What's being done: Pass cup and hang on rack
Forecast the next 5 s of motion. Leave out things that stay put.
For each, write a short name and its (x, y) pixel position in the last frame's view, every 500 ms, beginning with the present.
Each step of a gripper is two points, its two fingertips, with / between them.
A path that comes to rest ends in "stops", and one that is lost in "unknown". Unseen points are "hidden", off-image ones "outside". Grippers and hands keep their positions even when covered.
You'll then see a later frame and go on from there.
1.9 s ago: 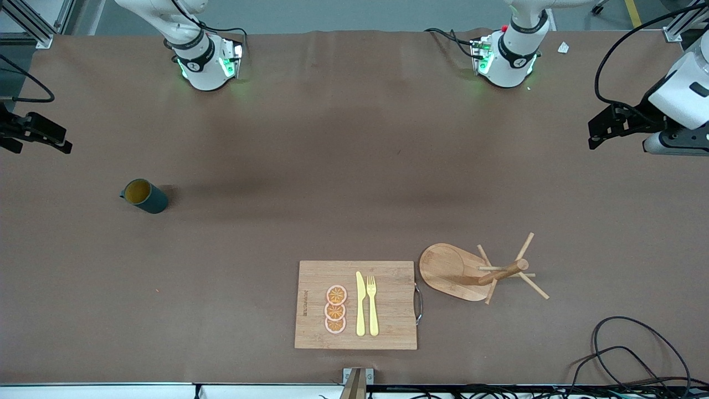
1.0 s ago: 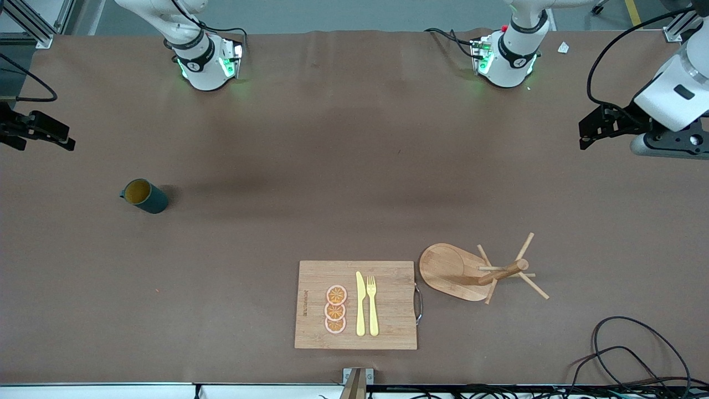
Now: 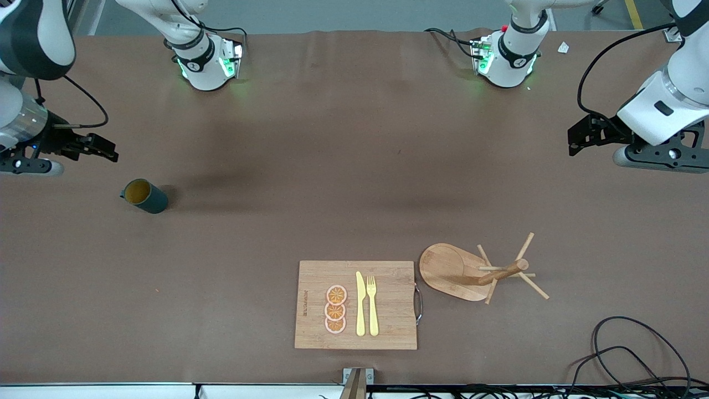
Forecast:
dark teal cup with yellow inside: (145, 196) (145, 196) (145, 196) (145, 196) (145, 196) (145, 196) (145, 196) (145, 196) (146, 195) (150, 191) (164, 182)
robot's right gripper: (78, 157)/(114, 158) (101, 172)/(134, 174) (119, 182)/(150, 184) (124, 185)/(153, 187) (129, 189)/(158, 191) (133, 191)/(161, 193) (139, 190)/(166, 192) (146, 191)/(165, 192) (153, 191)/(159, 192) (156, 191)/(158, 191) (173, 184)/(174, 184)

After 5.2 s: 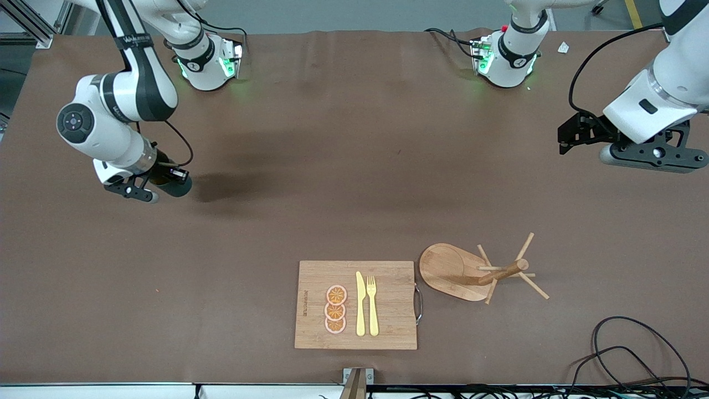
dark teal cup with yellow inside: (168, 180) (225, 168) (274, 163) (328, 161) (351, 157) (376, 147) stops
robot's left gripper: (562, 151)/(610, 157) (556, 150)/(604, 157) (558, 152)/(606, 158) (557, 154)/(604, 159) (525, 171)/(569, 169) (483, 174)/(525, 169) (477, 176)/(518, 171) (477, 178)/(518, 172) (477, 180)/(518, 172) (462, 174)/(503, 165) (417, 157)/(457, 144)
robot's right gripper: (180, 180)/(182, 181) (236, 170)/(237, 170) (285, 165)/(286, 166) (338, 164)/(339, 165) (359, 163)/(360, 164) (387, 148)/(388, 149) (382, 155)/(383, 156) (385, 158)/(387, 159) (379, 155)/(394, 165) (361, 145)/(387, 161) (283, 158)/(317, 169)

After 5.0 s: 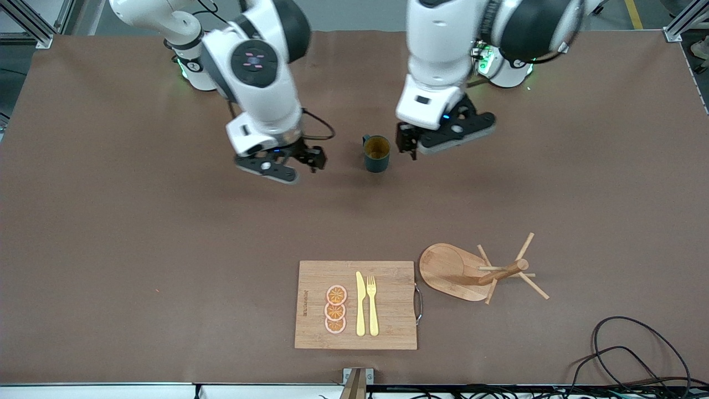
dark teal cup with yellow inside: (377, 153) (377, 153) (377, 153) (377, 153) (377, 153) (377, 153) (377, 153) (373, 157) (362, 171) (378, 189) (399, 207)
robot's left gripper: (413, 156)/(453, 143) (365, 145)/(399, 128) (343, 138)/(371, 120) (342, 137)/(368, 120) (348, 145)/(371, 128) (355, 146)/(376, 129) (360, 149)/(375, 138) (363, 148)/(368, 144) (348, 161)/(353, 157) (352, 176)/(357, 170) (393, 196)/(397, 189)
robot's right gripper: (277, 158)/(312, 169) (155, 171)/(196, 172) (61, 179)/(104, 175) (32, 161)/(78, 158) (27, 158)/(73, 156) (19, 150)/(66, 148) stops

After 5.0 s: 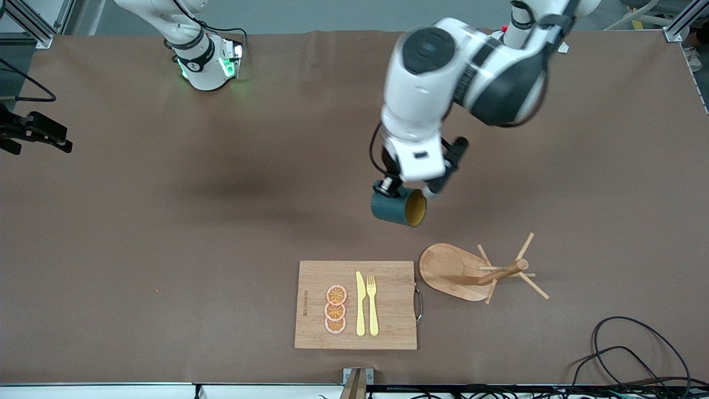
dark teal cup with yellow inside: (398, 205) (419, 229) (440, 252) (459, 262) (479, 271) stops
robot's left gripper: (390, 194)/(395, 187) (425, 226)/(427, 217) (448, 250)/(448, 241) (479, 266)/(478, 257) (492, 273)/(490, 263) (496, 275)/(494, 265) (501, 286)/(495, 253) (501, 268)/(501, 227) (499, 224)/(524, 198) (543, 172)/(588, 163) (591, 132)/(643, 132)

